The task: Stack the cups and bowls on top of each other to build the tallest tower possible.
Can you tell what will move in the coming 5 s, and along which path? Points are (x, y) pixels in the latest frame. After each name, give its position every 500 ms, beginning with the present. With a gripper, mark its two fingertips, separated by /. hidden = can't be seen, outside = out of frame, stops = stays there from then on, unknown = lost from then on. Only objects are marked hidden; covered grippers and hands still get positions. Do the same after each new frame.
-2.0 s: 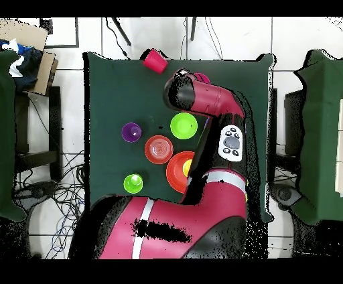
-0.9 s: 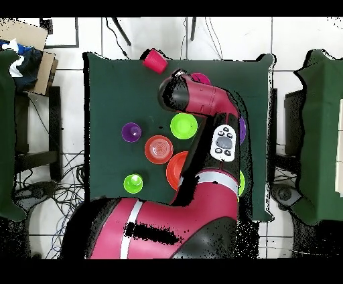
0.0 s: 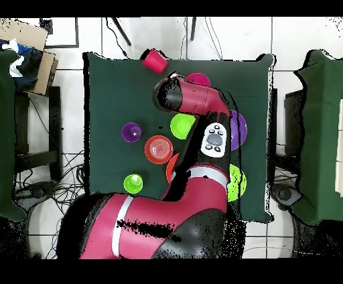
gripper: (182, 76)/(190, 83) (176, 73)/(184, 79) (177, 72)/(185, 79) (180, 72)/(188, 79) (185, 77)/(193, 84) (188, 81)/(196, 87) (185, 83)/(193, 89) (185, 81)/(193, 87) (186, 74)/(194, 81) (186, 65)/(193, 72) (185, 65)/(193, 72)

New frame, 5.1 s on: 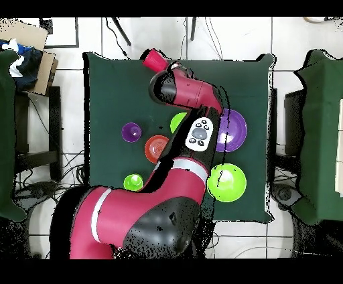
gripper: (185, 65)/(193, 72) (187, 64)/(194, 71) (190, 61)/(198, 69) (197, 62)/(205, 71) (197, 63)/(205, 72) (197, 63)/(204, 72) (195, 72)/(202, 80) (193, 85)/(201, 93) (195, 88)/(203, 95) (198, 88)/(206, 96) (198, 88)/(206, 96)

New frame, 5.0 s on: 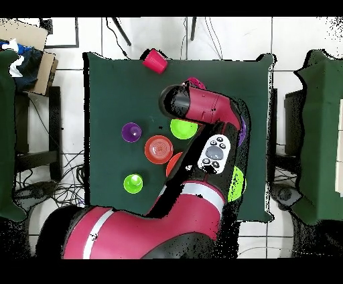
gripper: (198, 88)/(206, 96) (195, 91)/(203, 98) (190, 97)/(198, 103) (188, 101)/(196, 107) (189, 102)/(196, 108) (191, 101)/(199, 107) (203, 93)/(211, 101) (222, 85)/(230, 95) stops

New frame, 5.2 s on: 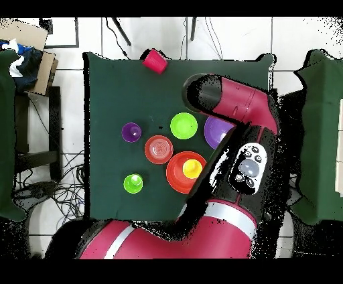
gripper: (221, 84)/(229, 93) (225, 83)/(233, 92) (225, 87)/(232, 96) (226, 88)/(233, 97) (230, 89)/(237, 97) (230, 86)/(237, 95) (221, 82)/(228, 90) (215, 81)/(221, 90) (218, 84)/(224, 93) (219, 87)/(225, 96) (217, 94)/(223, 102)

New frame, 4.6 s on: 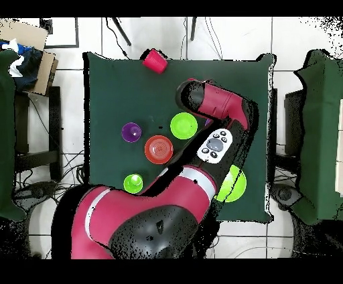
gripper: (219, 88)/(225, 97) (217, 95)/(223, 103) (215, 97)/(221, 104) (215, 97)/(221, 104) (223, 98)/(229, 106) (229, 104)/(234, 114) (230, 106)/(235, 116) (233, 101)/(239, 111) (233, 101)/(238, 110) (231, 101)/(237, 110) (226, 102)/(231, 111)

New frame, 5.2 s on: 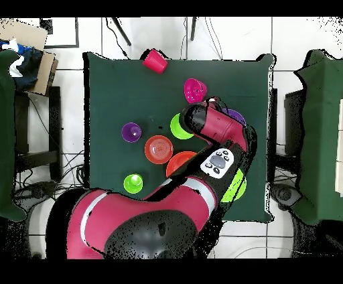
gripper: (222, 104)/(228, 112) (220, 107)/(225, 116) (220, 108)/(225, 116) (219, 108)/(224, 116) (215, 104)/(221, 112) (216, 103)/(221, 111) (216, 103)/(221, 111) (217, 100)/(222, 108) (220, 95)/(225, 104) stops

